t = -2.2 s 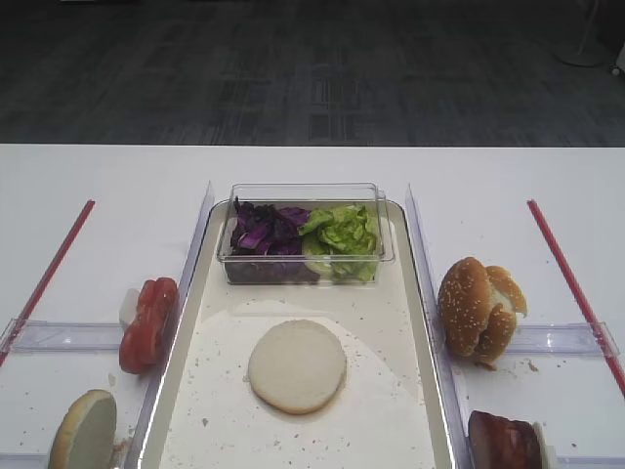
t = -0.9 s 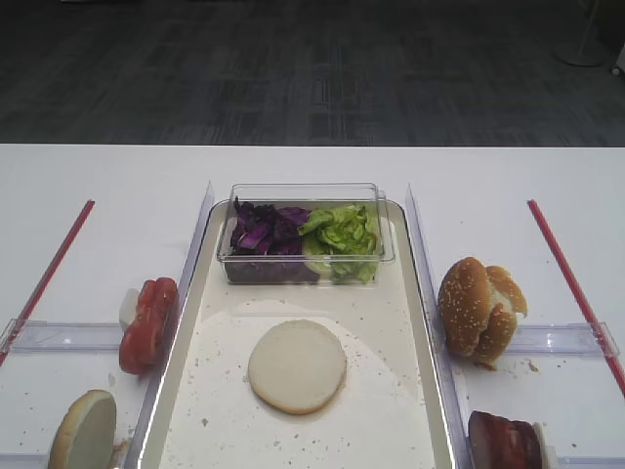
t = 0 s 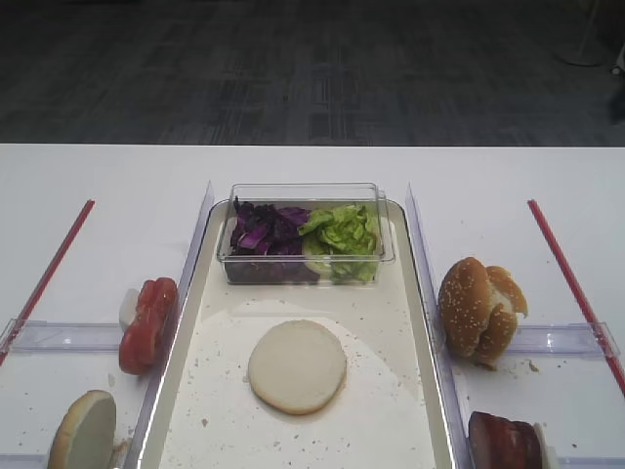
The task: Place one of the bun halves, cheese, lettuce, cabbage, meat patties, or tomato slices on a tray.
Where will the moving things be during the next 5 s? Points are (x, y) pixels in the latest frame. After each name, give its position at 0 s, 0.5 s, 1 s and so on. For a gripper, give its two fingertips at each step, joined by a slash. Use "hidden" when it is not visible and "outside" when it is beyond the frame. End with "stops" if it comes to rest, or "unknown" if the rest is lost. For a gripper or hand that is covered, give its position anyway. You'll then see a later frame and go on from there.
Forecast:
robot's right gripper: outside (545, 143)/(611, 143) (516, 170)/(576, 172) (519, 184)/(580, 186) (487, 185)/(544, 191) (394, 164)/(449, 160) (315, 197)/(364, 186) (313, 206)/(361, 193) (306, 215)/(351, 202) (309, 239)/(346, 226) (311, 244)/(346, 231)

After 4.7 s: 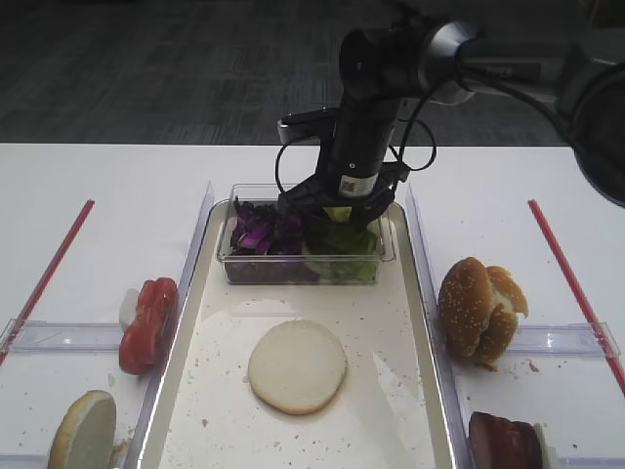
green lettuce leaf: (335, 226) (338, 227) (339, 227) (340, 227) (338, 217) (334, 201) (333, 189) (319, 169) (303, 151) (306, 201) (303, 281)
robot's right gripper: (310, 244)/(346, 232) (312, 242)/(344, 231) (320, 249)/(340, 242) (328, 248)/(335, 245) (332, 229)/(336, 227) (323, 195)/(327, 194) (321, 185)/(325, 184) (315, 183)/(319, 182) (288, 147)/(292, 146) (288, 192)/(293, 191) (276, 282)/(281, 280)

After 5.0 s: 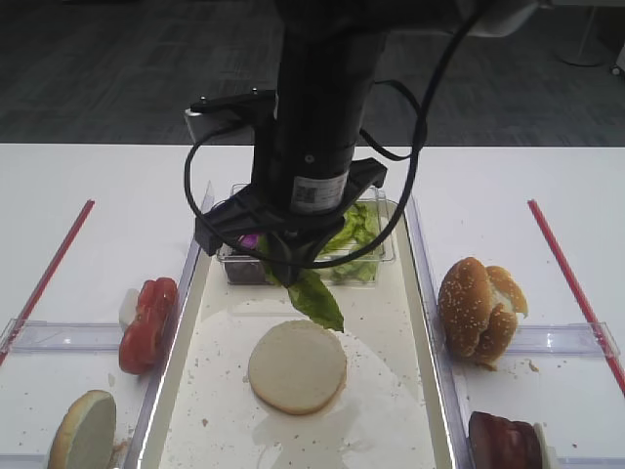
green lettuce leaf: (303, 287) (304, 293) (299, 335) (298, 360) (301, 363) stops
robot's right gripper: (277, 286)/(283, 283) (277, 290)/(283, 287) (273, 334)/(278, 331) (275, 359)/(280, 357) (277, 365)/(282, 362) (279, 365)/(293, 356) (262, 377)/(305, 346) (256, 382)/(309, 342) (234, 331)/(289, 294) (249, 284)/(300, 242) (273, 271)/(316, 231)

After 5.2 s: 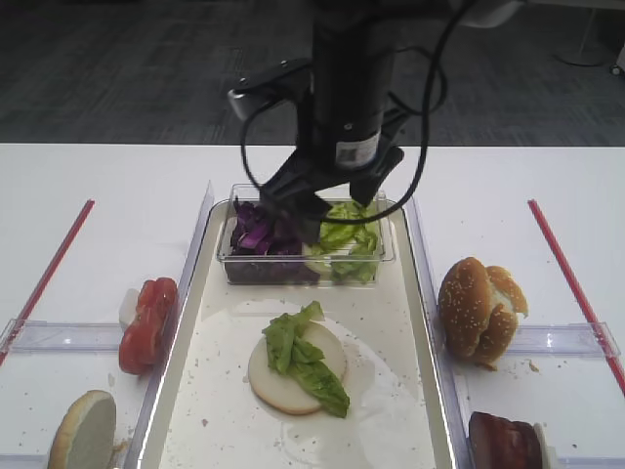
robot's right gripper: (307, 240)/(349, 210) (422, 159)/(469, 144) (512, 139)/(562, 131) (566, 133)/(619, 130) (564, 156)/(617, 156) (623, 129)/outside outside outside outside outside outside

